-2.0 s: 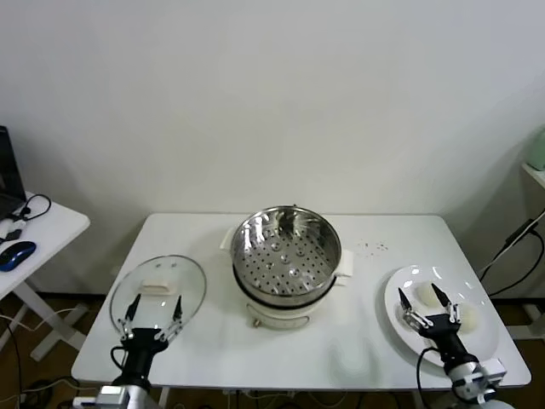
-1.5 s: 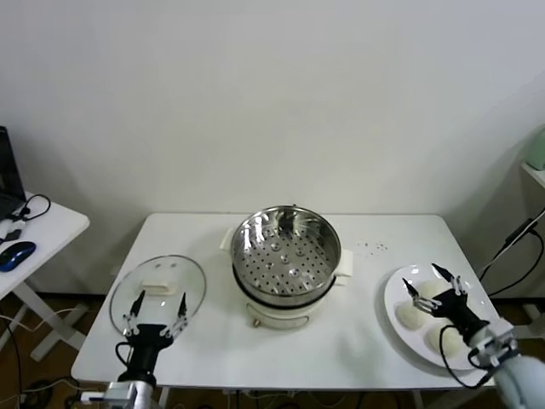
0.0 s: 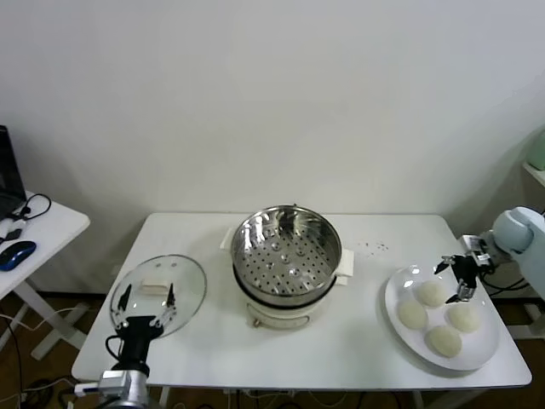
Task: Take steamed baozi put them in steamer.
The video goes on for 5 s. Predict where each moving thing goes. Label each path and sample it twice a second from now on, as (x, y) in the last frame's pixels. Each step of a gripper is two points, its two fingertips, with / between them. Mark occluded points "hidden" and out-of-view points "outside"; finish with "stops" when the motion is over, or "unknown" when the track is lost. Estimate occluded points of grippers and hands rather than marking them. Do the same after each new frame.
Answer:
white baozi: (432, 294) (431, 294) (430, 294) (429, 292) (420, 276) (375, 234) (334, 204) (311, 221) (288, 238) stops
robot's left gripper: (128, 288)/(168, 286) (128, 287)/(168, 285) (128, 288)/(168, 285) (126, 288)/(165, 285) (127, 288)/(167, 285) (129, 290)/(168, 286) (125, 292)/(165, 287) (115, 293)/(156, 286) (123, 289)/(164, 285) (125, 289)/(165, 286) (133, 287)/(173, 285)
robot's right gripper: (431, 276)/(442, 306) (424, 279)/(436, 307) (423, 281)/(437, 309) (423, 285)/(435, 308) (417, 260)/(428, 283) (363, 202)/(382, 223) (306, 204)/(331, 215) (278, 227)/(304, 233) (274, 239)/(300, 244) (273, 238)/(302, 243) (299, 213)/(329, 227)

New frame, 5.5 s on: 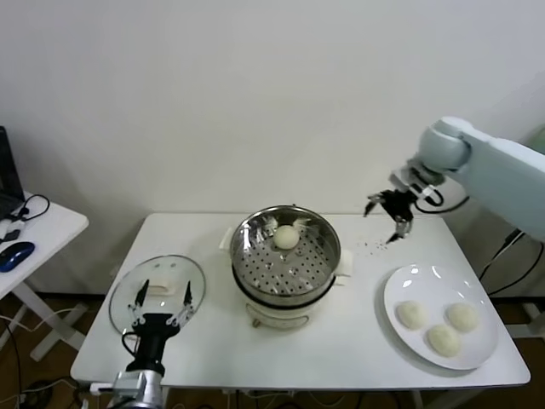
white baozi: (411, 314) (411, 314) (411, 314) (411, 314) (411, 313) (407, 292) (373, 235) (323, 218) (275, 232) (264, 252) (263, 260)
robot's left gripper: (146, 283)/(186, 284) (146, 288)/(186, 289) (144, 295)/(184, 295) (143, 300)/(183, 300) (144, 300)/(183, 299) (144, 299)/(183, 299) (148, 297)/(187, 297) (153, 293)/(192, 293) (157, 292)/(196, 293) (158, 286)/(198, 288) (159, 286)/(199, 287)
robot's right gripper: (372, 224)/(392, 253) (413, 279)/(428, 311) (413, 294)/(427, 325) (404, 298)/(417, 329) (403, 303)/(414, 330) (402, 282)/(410, 309) (373, 217)/(377, 243) (311, 198)/(314, 222) (268, 228)/(273, 251) (261, 246)/(266, 269) (259, 252)/(266, 277)

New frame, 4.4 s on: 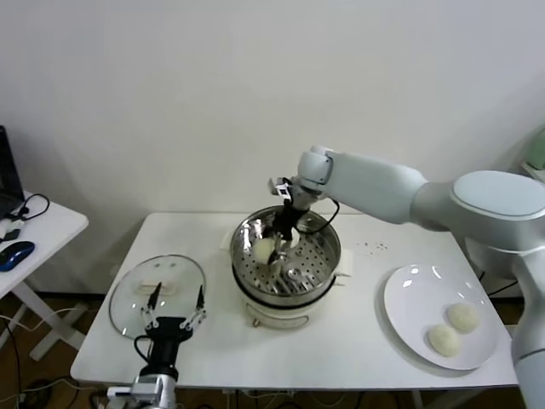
white baozi: (265, 251) (263, 260) stops
white baozi: (444, 340) (444, 340) (444, 340) (444, 340) (444, 340) (444, 340) (444, 340) (444, 340) (445, 340) (439, 327) (412, 274)
robot's right gripper: (261, 244)/(267, 267) (259, 252)/(265, 276) (261, 246)/(269, 273) (307, 227)/(320, 255) (377, 261)/(394, 293) (426, 299)/(445, 333) (439, 322)/(458, 357) (436, 324)/(455, 358) (434, 327)/(453, 359) (432, 325)/(447, 352) (406, 266)/(423, 291)

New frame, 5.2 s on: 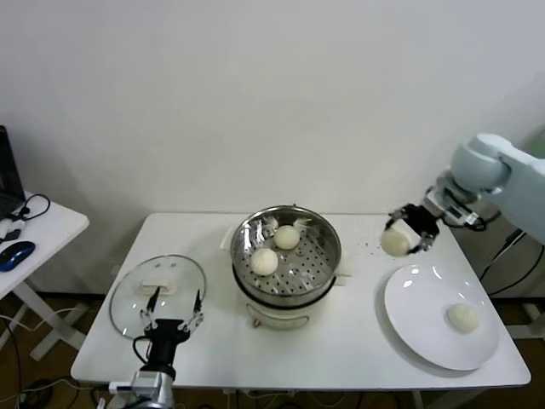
white baozi: (396, 242) (353, 253) (309, 264) (299, 272) (297, 278) stops
robot's left gripper: (157, 291)/(195, 293) (156, 291)/(194, 293) (153, 294)/(191, 296) (154, 296)/(192, 298) (155, 296)/(193, 298) (155, 296)/(193, 297) (155, 293)/(193, 295) (155, 282)/(193, 285) (154, 275)/(192, 278) (154, 279)/(193, 282) (153, 282)/(192, 284)
robot's right gripper: (385, 236)/(406, 260) (325, 225)/(354, 237) (289, 262)/(319, 265) (280, 279)/(309, 278) (279, 286)/(309, 283) (279, 287)/(312, 284) (279, 276)/(314, 274) (315, 231)/(348, 246) (399, 235)/(420, 264) (452, 276)/(468, 308) (466, 294)/(480, 326)

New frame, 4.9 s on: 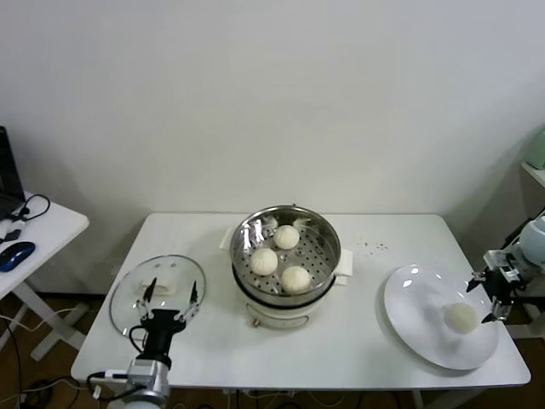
white baozi: (462, 318) (462, 318) (462, 318) (463, 317) (447, 287) (390, 225) (341, 208) (316, 231) (315, 247) (315, 252) (314, 253)
robot's left gripper: (154, 282)/(192, 284) (154, 283)/(192, 285) (155, 283)/(193, 285) (155, 284)/(193, 286) (155, 283)/(193, 285) (162, 281)/(200, 283) (169, 276)/(207, 278) (172, 276)/(209, 278) stops
robot's right gripper: (467, 292)/(481, 323) (457, 301)/(471, 333) (456, 305)/(469, 335) (458, 306)/(469, 332) (446, 285)/(455, 310) (397, 214)/(401, 236) (334, 192)/(339, 214) (309, 220)/(315, 241) (311, 239)/(317, 260) (312, 244)/(319, 265) (309, 240)/(317, 266)

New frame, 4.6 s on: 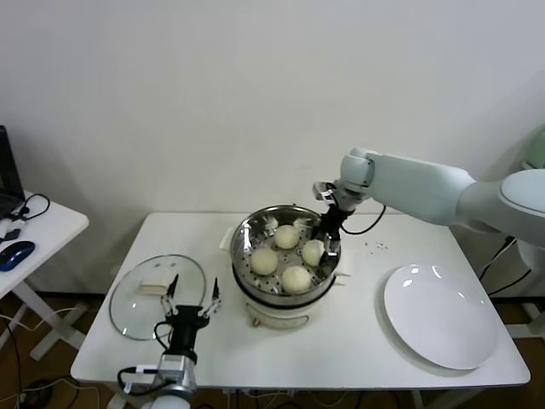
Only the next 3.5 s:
robot's left gripper: (176, 278)/(213, 280) (175, 278)/(212, 280) (172, 275)/(209, 278) (165, 270)/(203, 273) (159, 267)/(198, 271) (151, 267)/(190, 270) (143, 269)/(183, 271) (140, 269)/(180, 270)
robot's right gripper: (312, 243)/(319, 265) (308, 239)/(316, 265) (304, 223)/(313, 250) (318, 203)/(319, 236) (344, 188)/(331, 219) (371, 189)/(343, 210) (397, 238)/(364, 246) (403, 271)/(370, 274)

